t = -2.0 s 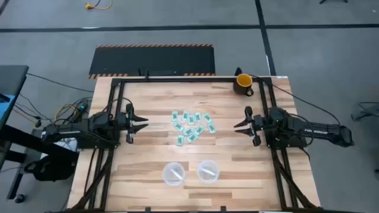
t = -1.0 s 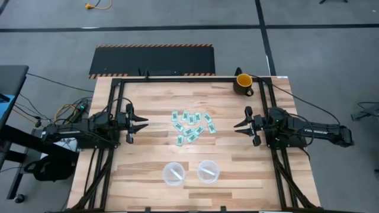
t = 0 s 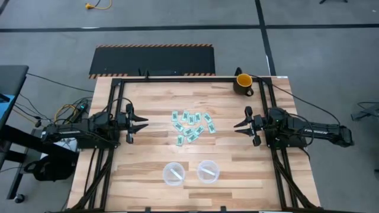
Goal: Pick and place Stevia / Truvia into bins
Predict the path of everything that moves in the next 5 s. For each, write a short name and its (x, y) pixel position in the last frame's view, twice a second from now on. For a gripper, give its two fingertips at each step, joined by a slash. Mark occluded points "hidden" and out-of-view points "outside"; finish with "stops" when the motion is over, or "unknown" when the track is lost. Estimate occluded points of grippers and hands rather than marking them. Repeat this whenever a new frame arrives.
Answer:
robot's right gripper: (235, 131)/(234, 127) (235, 131)/(234, 127) (235, 130)/(234, 127) (235, 131)/(234, 127) (236, 129)/(236, 125) (240, 120)/(240, 116) (235, 110)/(236, 106) (234, 104)/(235, 101) (222, 106)/(225, 99) (216, 116)/(217, 110) (216, 126)/(215, 120)

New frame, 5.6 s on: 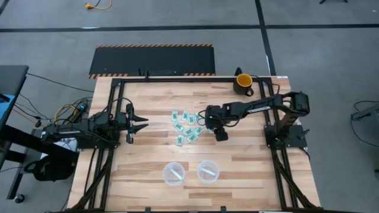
green sweetener packet: (211, 127) (211, 127) (211, 127) hidden hidden hidden hidden hidden hidden (204, 173) (204, 173)
robot's right gripper: (212, 130)/(210, 125) (212, 132)/(210, 126) (212, 132)/(210, 127) (212, 132)/(210, 128) (212, 130)/(211, 128) (211, 132)/(210, 131) (213, 156)/(212, 155) (213, 168)/(212, 168) (210, 172)/(208, 170) (213, 170)/(209, 166) (209, 135)/(207, 130)

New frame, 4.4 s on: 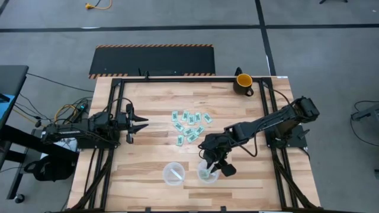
robot's right gripper: (211, 172)/(208, 169) (210, 139)/(208, 135) (210, 120)/(208, 115) (206, 112)/(205, 108) (208, 119)/(206, 115) (210, 120)/(208, 116) (208, 123)/(206, 119) (208, 122)/(207, 120) (209, 121)/(208, 121) (213, 121)/(213, 121) (215, 135)/(215, 135)

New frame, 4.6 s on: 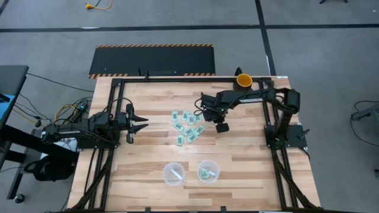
green sweetener packet: hidden hidden (208, 160) (208, 163) (208, 167) (208, 171) stops
robot's right gripper: (214, 121)/(214, 121) (215, 141)/(215, 141) (213, 162)/(213, 162) (212, 168)/(212, 168) (212, 169)/(211, 168) (211, 164)/(209, 162) (204, 135)/(203, 132) (201, 127)/(200, 124) (201, 131)/(199, 126) stops

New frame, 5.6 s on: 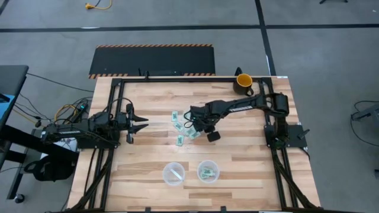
robot's right gripper: (205, 130)/(204, 128) (205, 133)/(205, 133) (210, 155)/(210, 155) (211, 171)/(211, 170) (210, 171)/(209, 170) (210, 172)/(209, 170) (212, 171)/(209, 168) (205, 137)/(204, 133) (199, 125)/(197, 119) (196, 120)/(194, 111) (196, 115)/(195, 106)

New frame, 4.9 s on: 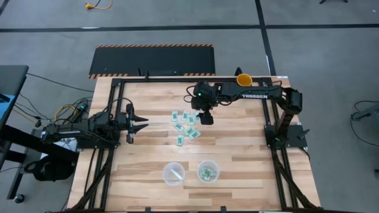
robot's right gripper: (197, 116)/(195, 107) (197, 121)/(196, 113) (198, 121)/(197, 114) (199, 121)/(198, 115) (202, 121)/(202, 118) (210, 123)/(210, 121) (214, 133)/(214, 131) (215, 130)/(215, 129) (211, 142)/(209, 140) (209, 151)/(208, 149) (211, 155)/(210, 152)

